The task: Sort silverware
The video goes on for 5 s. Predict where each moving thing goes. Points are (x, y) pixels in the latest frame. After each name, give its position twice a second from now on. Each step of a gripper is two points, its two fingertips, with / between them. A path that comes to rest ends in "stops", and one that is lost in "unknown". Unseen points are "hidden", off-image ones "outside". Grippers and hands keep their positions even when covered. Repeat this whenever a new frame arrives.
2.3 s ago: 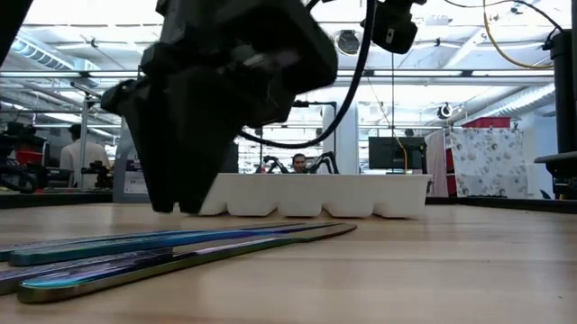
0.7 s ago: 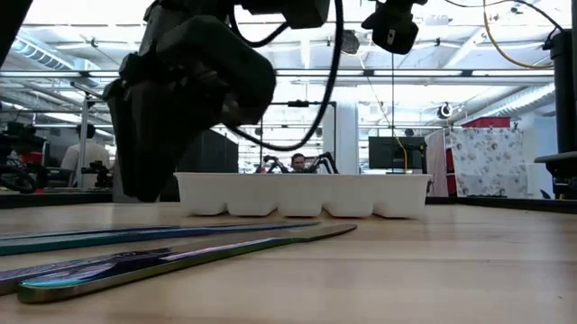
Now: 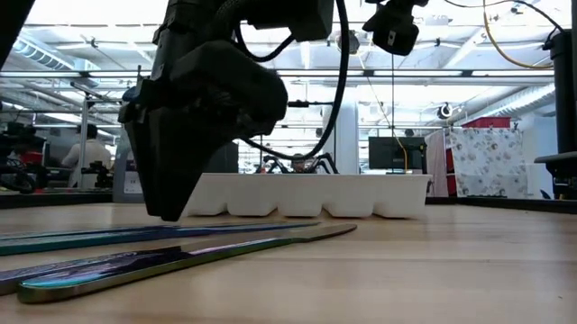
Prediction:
robot's left gripper: (154, 217)/(166, 221) (159, 230)/(170, 236) (161, 231)/(168, 235) (163, 231)/(166, 233) (154, 229)/(154, 229) (152, 216)/(153, 216) (140, 176)/(141, 176) (85, 124)/(85, 124) (93, 108)/(93, 108) (129, 95)/(129, 96) (138, 67)/(139, 68)
robot's right gripper: (368, 6)/(365, 28) (368, 7)/(366, 29) (368, 7)/(366, 29) (368, 7)/(366, 29) (368, 7)/(366, 29) (368, 6)/(365, 28) (368, 7)/(365, 29) (369, 8)/(364, 29) (367, 5)/(359, 23) (350, 34)/(343, 40) outside/(324, 9)

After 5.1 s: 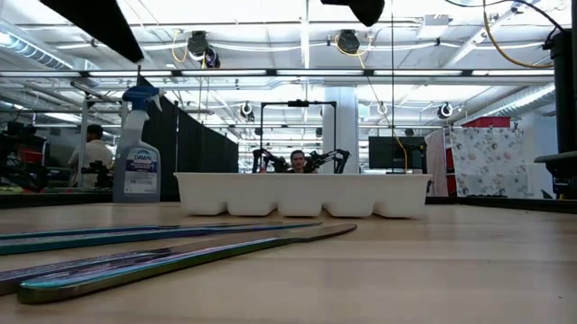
robot's left gripper: (136, 56)/(137, 57) (101, 67)/(106, 72) (104, 92)/(111, 100) (101, 146)/(95, 159) (98, 200)/(98, 212) (96, 223)/(91, 234) (95, 171)/(92, 162) (56, 226)/(41, 233) (60, 224)/(52, 233) (13, 234)/outside outside
robot's right gripper: outside/(322, 0) outside/(318, 6) (282, 134)/(282, 136) (295, 141)/(290, 141) (297, 132)/(288, 132) (304, 130)/(292, 131) stops

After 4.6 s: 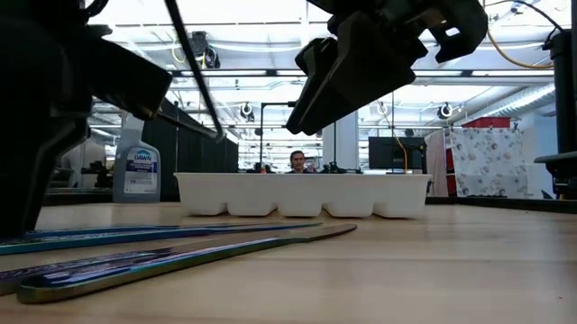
robot's left gripper: outside outside outside outside outside outside outside outside (13, 212)/(8, 215) (26, 221)/(3, 240) (11, 204)/outside
robot's right gripper: (302, 128)/(291, 129) (302, 128)/(291, 129) (275, 102)/(268, 107) (275, 102)/(268, 107) (275, 102)/(268, 107) (275, 102)/(268, 107) (267, 116)/(260, 118) (260, 118)/(254, 120) stops

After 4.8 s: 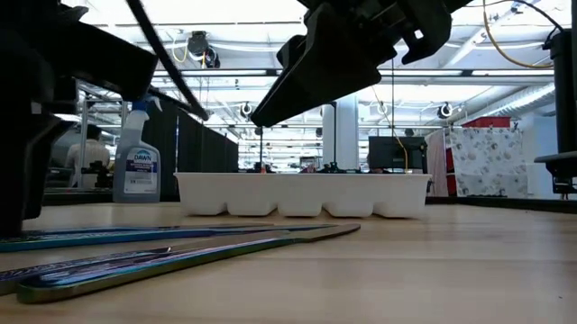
robot's left gripper: (16, 220)/outside (32, 186)/(8, 198) (24, 208)/outside (38, 232)/(13, 247) (60, 239)/(58, 240) (74, 235)/(74, 235) (82, 224)/(82, 224) (81, 224)/(81, 224) (73, 224)/(73, 217) (119, 179)/(128, 156) (107, 212)/(105, 216)
robot's right gripper: (261, 120)/(255, 122) (261, 120)/(255, 122) (266, 118)/(258, 120) (266, 117)/(258, 120) (265, 117)/(258, 119) (265, 117)/(257, 119) (265, 117)/(257, 119) (265, 117)/(258, 119) (267, 119)/(258, 120) (323, 154)/(306, 151) (407, 173)/(379, 169)

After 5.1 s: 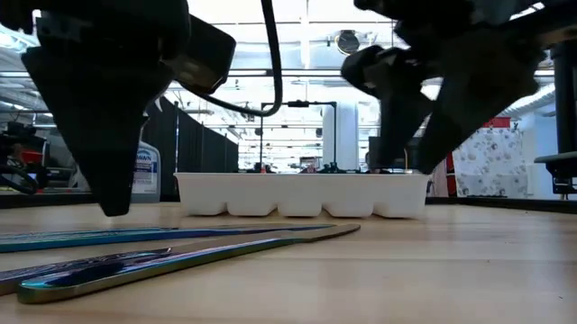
iridescent table knife: (129, 232) (129, 232) (129, 232) (129, 231) (131, 229) (133, 226) (139, 216) (150, 174) (238, 120) (306, 126) hidden
robot's left gripper: (112, 211)/(112, 216) (101, 249)/(96, 275) (90, 251)/(81, 272) (98, 252)/(96, 265) (82, 258)/(80, 264) (85, 253)/(84, 255) (107, 229)/(106, 231) (143, 196)/(144, 197) (270, 106)/(273, 105) (313, 119)/(317, 118) (307, 162)/(310, 161)
robot's right gripper: (420, 167)/(389, 163) (418, 113)/(385, 116) (398, 105)/(368, 109) (397, 102)/(367, 107) (386, 103)/(359, 108) (371, 91)/(346, 98) (376, 89)/(350, 97) (446, 61)/(399, 77) (568, 65)/(488, 86) outside outside/(570, 51)

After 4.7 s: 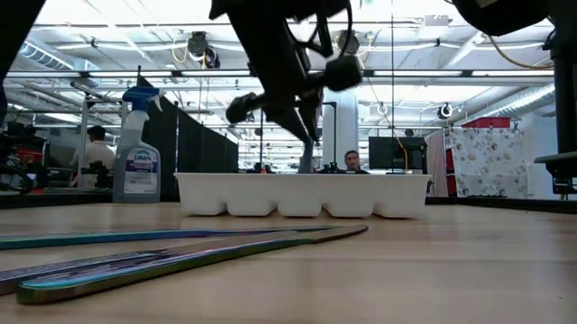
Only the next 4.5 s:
robot's left gripper: (313, 141)/(316, 140) (307, 176)/(311, 175) (298, 183)/(316, 180) (296, 107)/(317, 98) (228, 54)/(245, 35) (125, 110)/(118, 87) (97, 162)/(53, 148) (139, 169)/(144, 154) (137, 184)/(159, 169) (161, 176)/(191, 166)
robot's right gripper: outside outside/(563, 50) outside/(528, 58) outside/(536, 85) outside/(555, 95) outside/(529, 83) outside/(525, 82) outside/(517, 84) (544, 79)/(478, 93) (480, 92)/(440, 105)

